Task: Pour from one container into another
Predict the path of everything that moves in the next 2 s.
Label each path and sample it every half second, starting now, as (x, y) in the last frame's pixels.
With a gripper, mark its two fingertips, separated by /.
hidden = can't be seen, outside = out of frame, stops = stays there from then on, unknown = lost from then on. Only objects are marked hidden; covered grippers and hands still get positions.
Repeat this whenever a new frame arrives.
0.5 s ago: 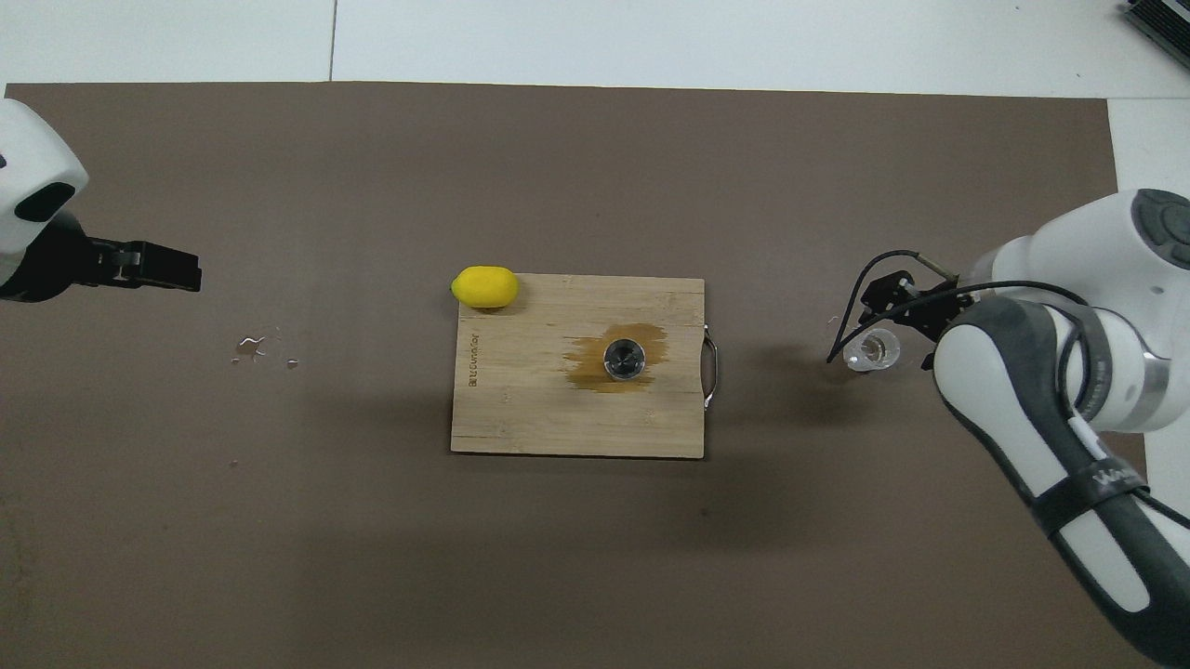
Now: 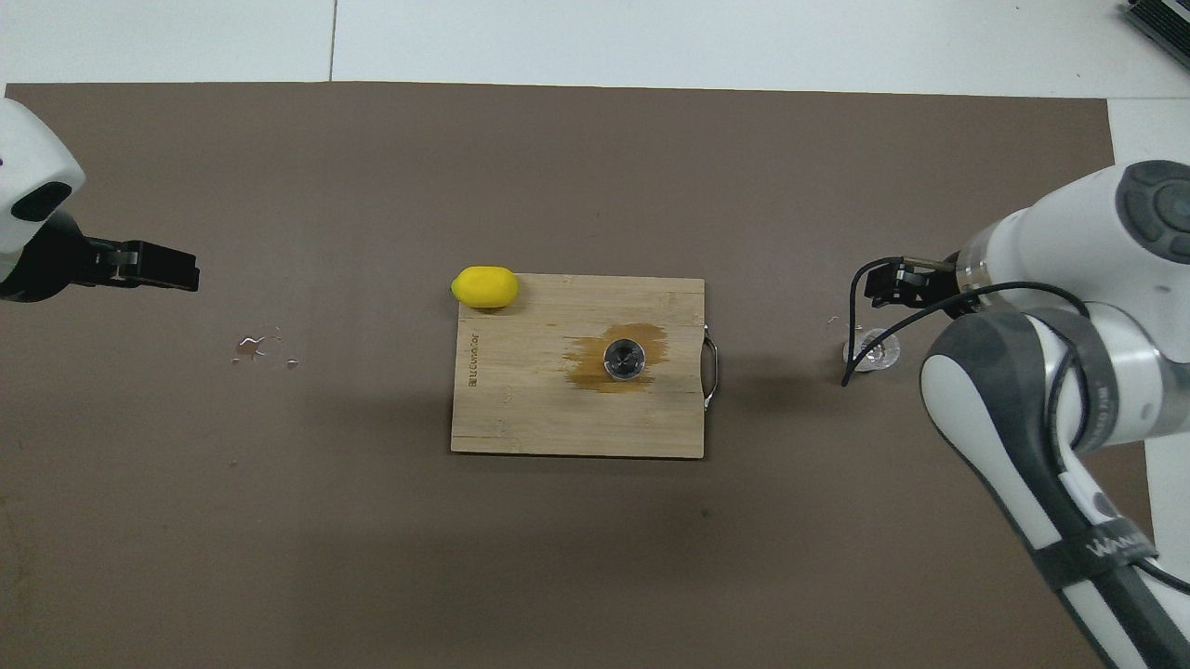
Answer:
robot's right gripper: (956, 317)/(878, 299) (1060, 282)/(961, 259) (1073, 324)/(970, 309) (1058, 329)/(957, 316) (1056, 330)/(956, 319)

